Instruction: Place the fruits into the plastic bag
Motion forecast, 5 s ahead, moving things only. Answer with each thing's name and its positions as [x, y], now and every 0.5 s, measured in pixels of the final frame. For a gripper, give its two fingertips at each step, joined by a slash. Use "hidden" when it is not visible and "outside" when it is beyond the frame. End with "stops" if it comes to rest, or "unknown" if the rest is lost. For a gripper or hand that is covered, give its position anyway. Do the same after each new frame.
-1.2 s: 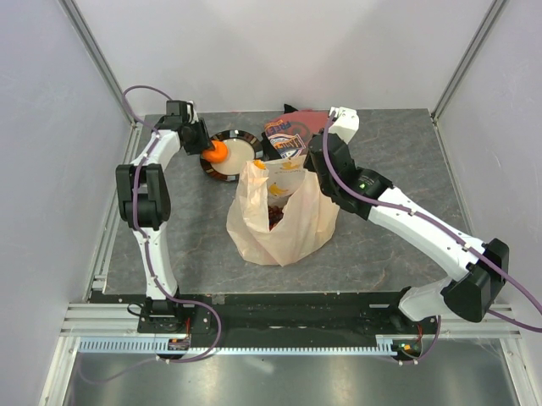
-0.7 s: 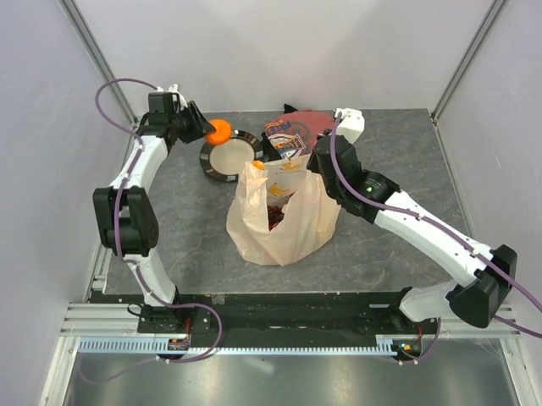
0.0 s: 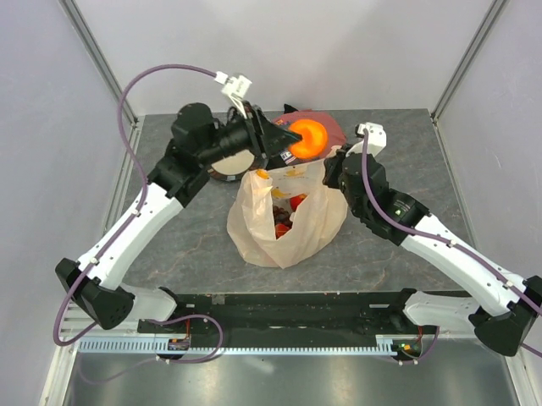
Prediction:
orange: [307, 139] [291, 183] [296, 204] [296, 213] [298, 210] [300, 209] [300, 209] [298, 204] [295, 195] hidden hidden
pale peach plastic bag: [286, 213] [285, 214] [288, 214] [290, 216] [290, 216] [289, 216] [289, 216] [288, 209] [288, 193] [300, 191] [304, 194]
robot's left gripper: [291, 131]/[299, 134] [276, 176]/[286, 180] [278, 194]/[289, 200] [283, 213]/[294, 220] [280, 214]/[298, 226] [279, 185]/[302, 201] [219, 189]/[245, 198] [267, 212]/[274, 214] [246, 149]/[246, 149] [247, 154]/[247, 154] [228, 151]/[249, 151]
robot's right gripper: [327, 160]/[327, 160] [334, 162]/[334, 162] [335, 162]/[335, 162] [333, 168]/[333, 168] [333, 170]/[333, 170] [334, 170]/[334, 170] [335, 173]/[335, 173] [334, 173]/[334, 173] [355, 130]/[355, 130] [349, 151]/[349, 151] [350, 152]/[378, 156]

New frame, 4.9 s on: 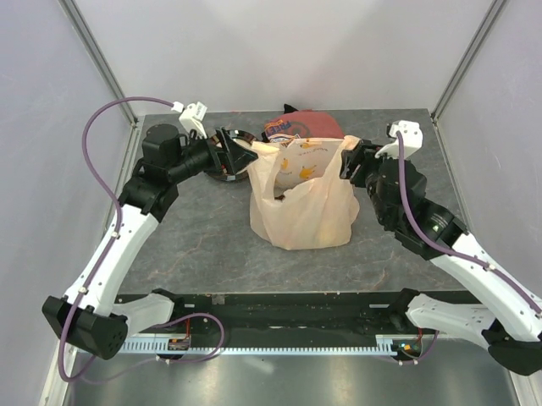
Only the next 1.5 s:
robot's left gripper: [236, 154]/[255, 154] [200, 146]/[223, 141] [168, 160]/[192, 151] [159, 177]/[185, 168]
robot's right gripper: [345, 151]/[367, 153] [369, 147]/[402, 156] [414, 159]/[442, 176] [422, 173]/[450, 191]

